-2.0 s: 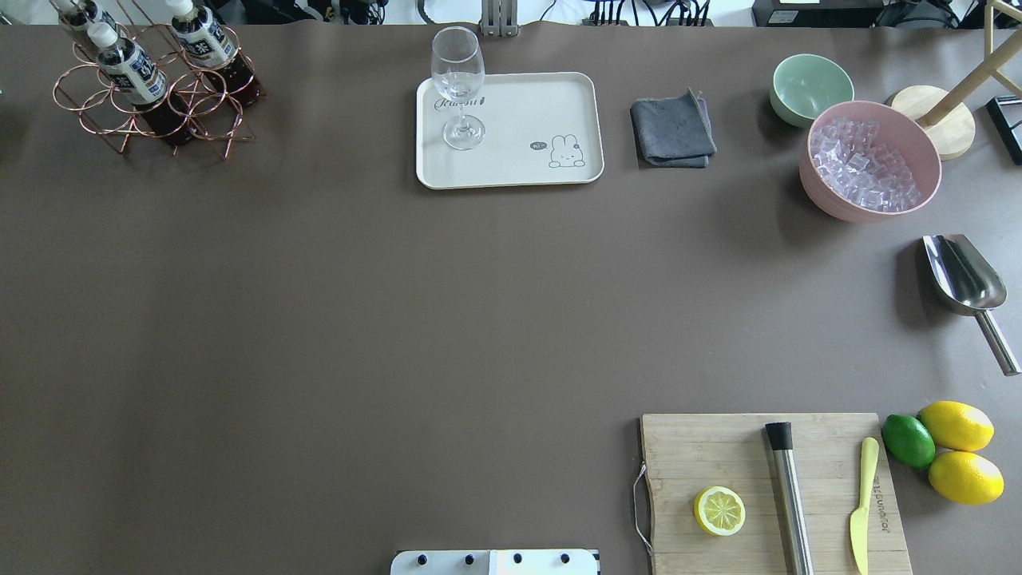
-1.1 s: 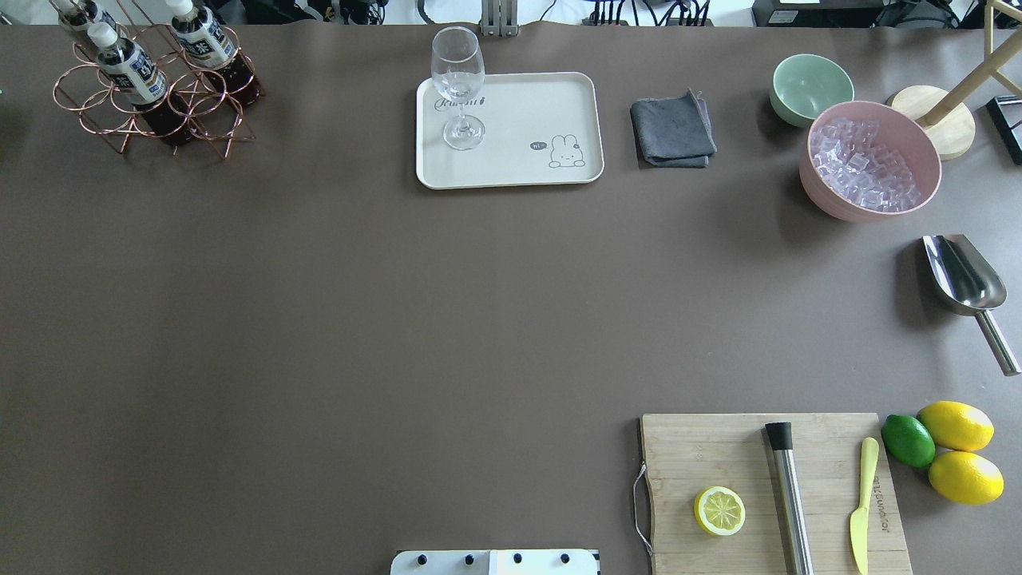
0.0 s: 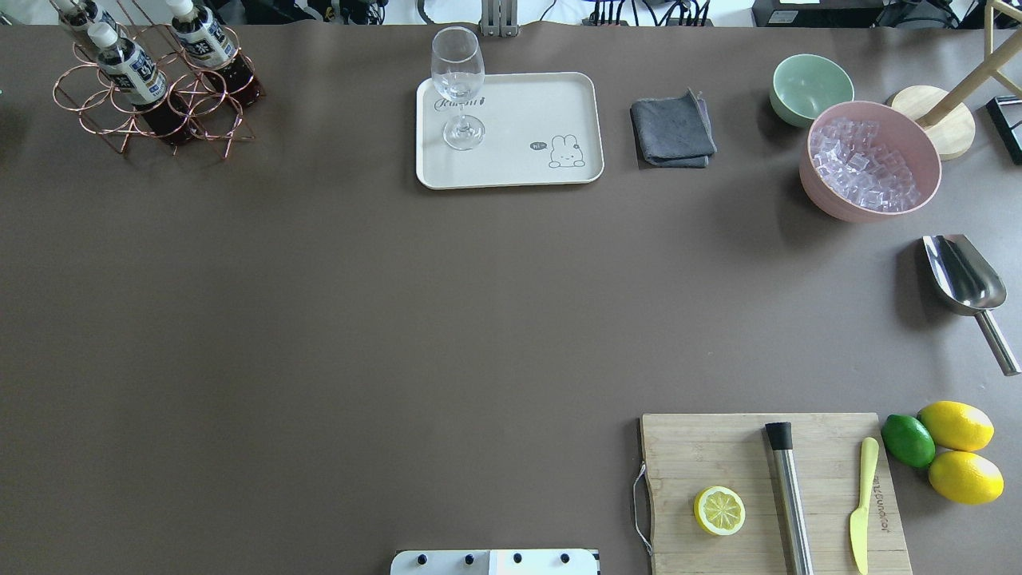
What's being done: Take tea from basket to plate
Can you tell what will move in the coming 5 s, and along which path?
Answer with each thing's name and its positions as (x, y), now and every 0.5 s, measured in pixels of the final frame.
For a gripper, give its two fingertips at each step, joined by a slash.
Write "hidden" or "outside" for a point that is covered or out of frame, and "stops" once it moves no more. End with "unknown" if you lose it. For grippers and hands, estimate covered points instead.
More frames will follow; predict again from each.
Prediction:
tea bottle with white cap: (142, 86) (142, 86) (142, 86) (142, 86) (142, 86) (142, 86) (142, 86) (142, 86) (135, 83) (128, 80) (121, 79)
tea bottle with white cap: (102, 46) (102, 46) (102, 46) (102, 46) (102, 46) (102, 46) (102, 46) (102, 46) (95, 40) (89, 35) (83, 32)
robot's left gripper: outside outside outside/(24, 0) outside outside outside outside outside outside outside outside

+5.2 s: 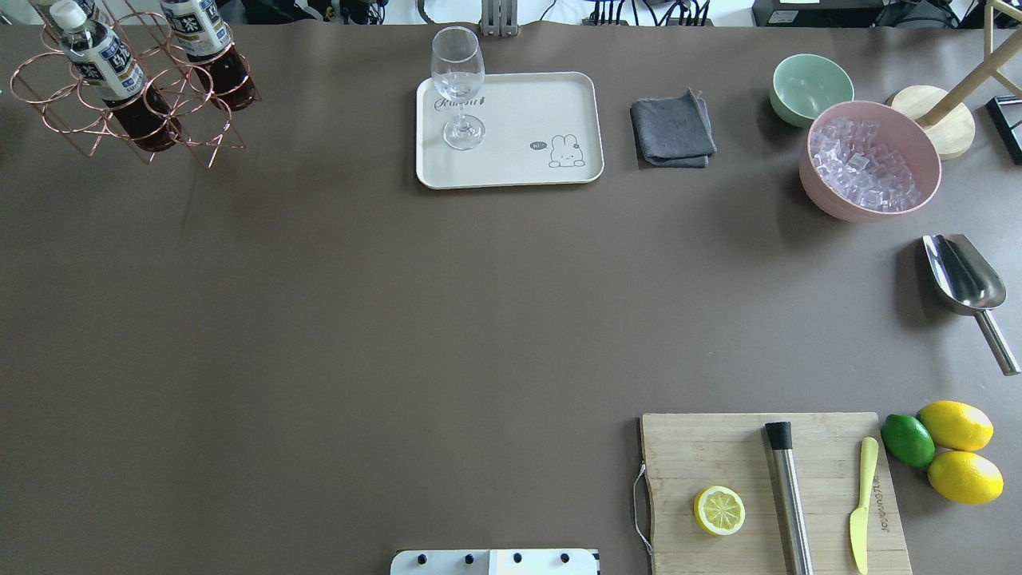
copper wire basket: (128, 80) (124, 119) (105, 162) (239, 219) (349, 266) (387, 283) (424, 293) (437, 307) (449, 320) (472, 334) (497, 346)
tea bottle with white cap: (209, 43) (201, 74) (179, 108) (312, 168) (423, 219) (459, 238) (491, 243) (505, 258) (518, 274) (538, 285) (560, 291)
tea bottle with white cap: (118, 78) (106, 124) (85, 171) (231, 235) (350, 289) (387, 307) (426, 317) (439, 330) (452, 342) (475, 356) (499, 368)
tea bottle with white cap: (80, 30) (61, 67) (32, 122) (170, 182) (284, 232) (323, 251) (356, 263) (368, 274) (379, 284) (400, 299) (423, 313)
robot's left gripper: outside outside outside (139, 105)/(138, 125) (292, 166)/(293, 186) (341, 185)/(342, 205) (367, 204)/(368, 224) (397, 223)/(398, 243) (421, 231)/(423, 251) (464, 257)/(467, 277) (472, 264)/(475, 284)

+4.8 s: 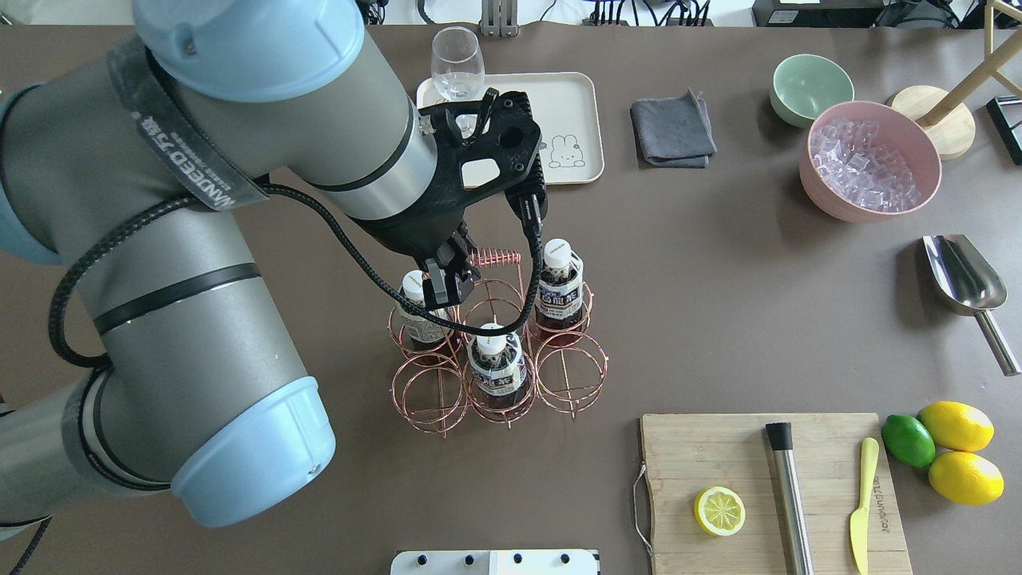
tea bottle with white cap: (559, 289) (561, 294) (562, 297) (561, 296) (561, 296) (561, 296) (562, 297) (561, 290) (559, 279) (562, 242) (573, 176)
robot's right gripper: outside outside (846, 203)/(913, 229) (657, 199)/(723, 235) (570, 209)/(635, 246) (546, 244)/(601, 272) (543, 261)/(586, 282) (546, 265)/(571, 277) (543, 249)/(569, 262) (551, 200)/(578, 217) (563, 124)/(589, 142)

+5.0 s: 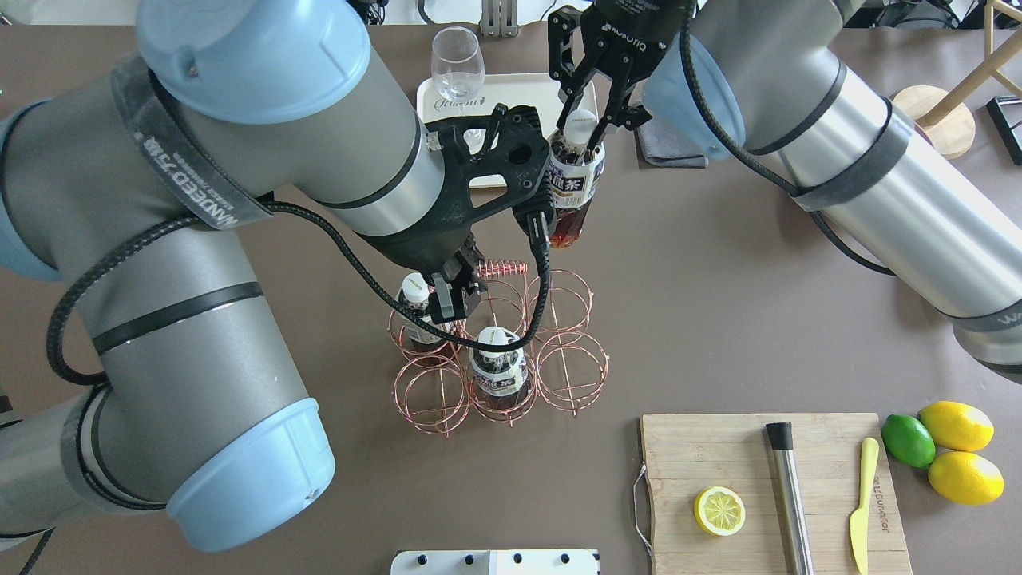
copper wire basket: (500, 345) (506, 321) (469, 287) (370, 192) (255, 161) (199, 127) (170, 92) (154, 82) (144, 78) stops
tea bottle with white cap: (572, 180) (598, 117) (604, 93) (579, 87) (556, 94) stops
tea bottle with white cap: (500, 369) (506, 344) (469, 312) (373, 216) (249, 179) (190, 140) (157, 100) (140, 87) (129, 82) stops
tea bottle with white cap: (422, 313) (436, 292) (394, 265) (286, 177) (162, 143) (113, 100) (97, 53) (89, 38) stops
robot's left gripper: (479, 274)/(481, 295) (468, 258)/(471, 279) (427, 199)/(431, 221) (284, 88)/(291, 109) (105, 22)/(112, 42) outside/(37, 7) outside outside outside outside outside
robot's right gripper: (563, 131)/(589, 149) (590, 64)/(614, 78) (601, 46)/(623, 58) (570, 45)/(592, 55) (542, 57)/(564, 66) (534, 63)/(564, 75) (513, 48)/(572, 71) (499, 75)/(564, 97) (608, 135)/(677, 151) (806, 223)/(877, 219) (1011, 283)/outside

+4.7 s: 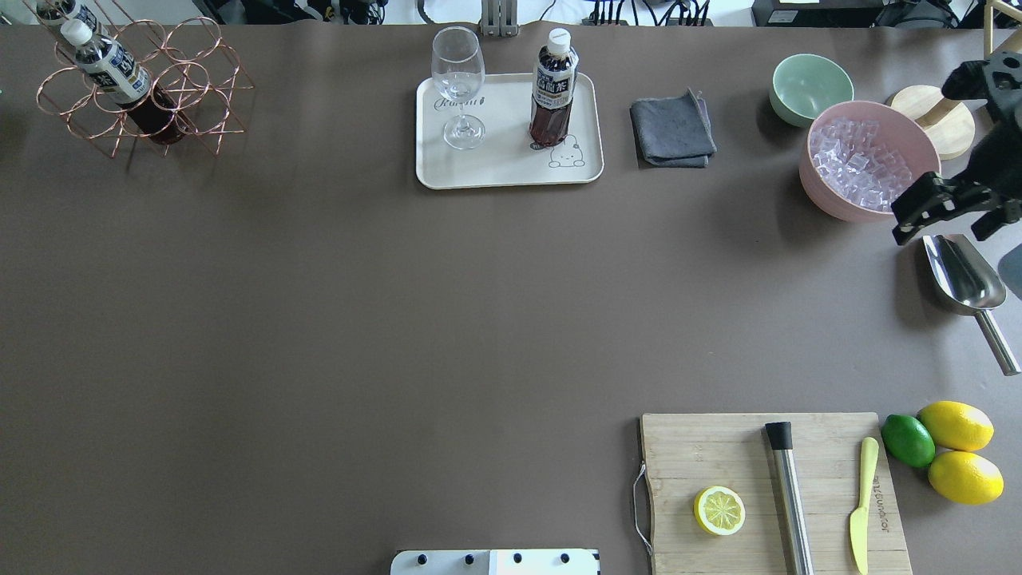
robot's right gripper: (889, 239)/(962, 235) outside outside outside outside outside outside outside outside outside outside

